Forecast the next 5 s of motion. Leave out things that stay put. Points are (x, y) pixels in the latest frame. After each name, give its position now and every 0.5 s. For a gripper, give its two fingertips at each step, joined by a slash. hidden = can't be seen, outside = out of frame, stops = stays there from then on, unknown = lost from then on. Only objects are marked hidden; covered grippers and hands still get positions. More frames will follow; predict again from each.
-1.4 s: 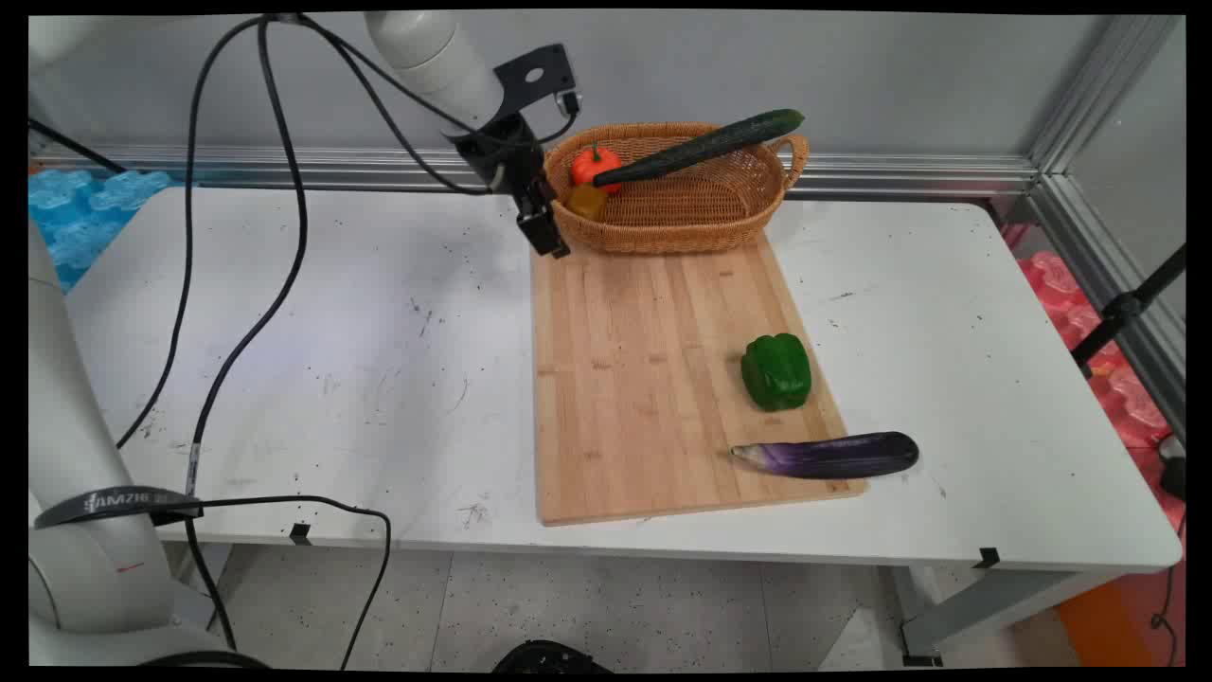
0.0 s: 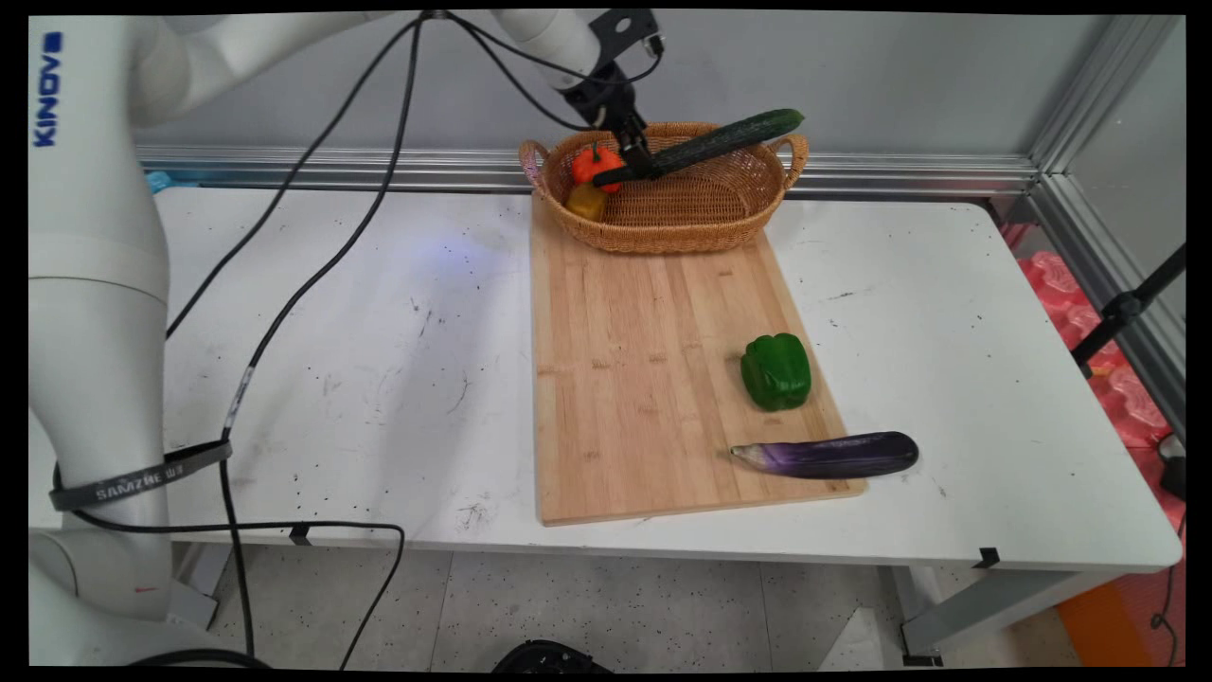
long green cucumber: (701, 148) (701, 148) (701, 148) (703, 148) (712, 143) (736, 124) (733, 158) (729, 193) (721, 229) (693, 273) (679, 301)
black robot gripper: (638, 176)/(655, 176) (672, 172)/(685, 166) (691, 169)/(701, 158) (699, 165)/(703, 146) (704, 160)/(708, 143) (729, 144)/(733, 129) (727, 180)/(731, 163) (725, 215)/(729, 196) (719, 252)/(723, 231) (690, 296)/(692, 276) (674, 324)/(676, 305)

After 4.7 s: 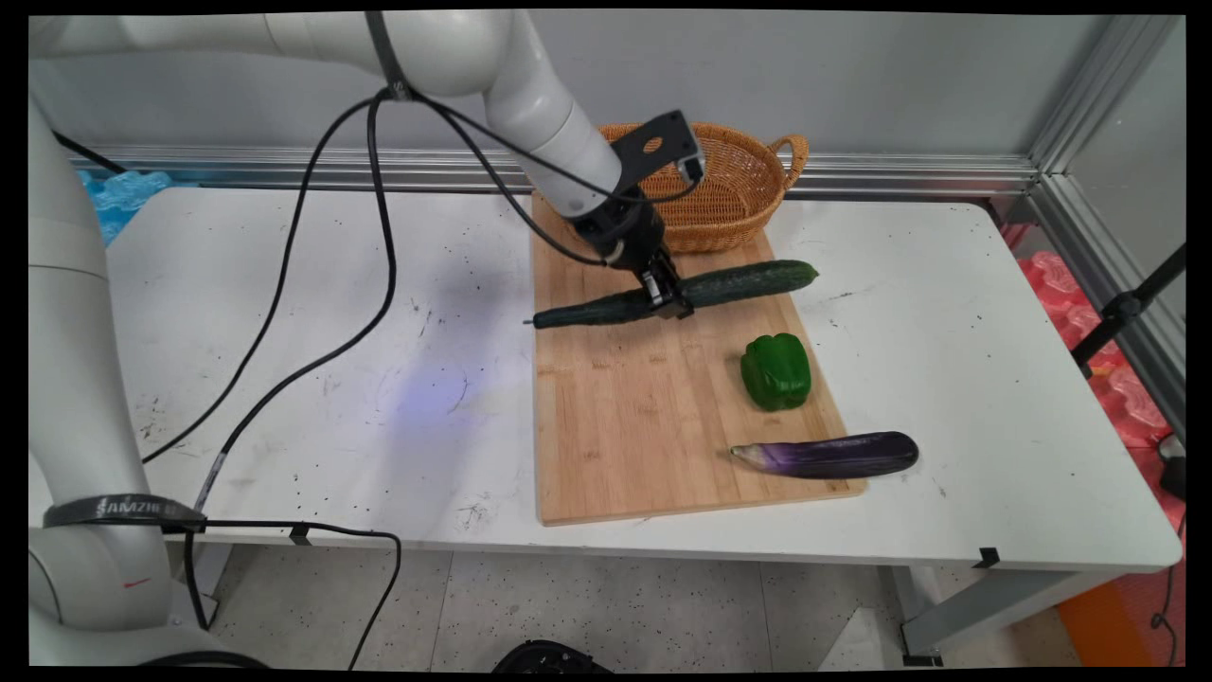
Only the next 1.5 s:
long green cucumber: (680, 294) (678, 308) (678, 322) (679, 338)
black robot gripper: (676, 316)/(678, 297) (673, 330)/(674, 312) (676, 343)/(676, 324) (679, 360)/(675, 332)

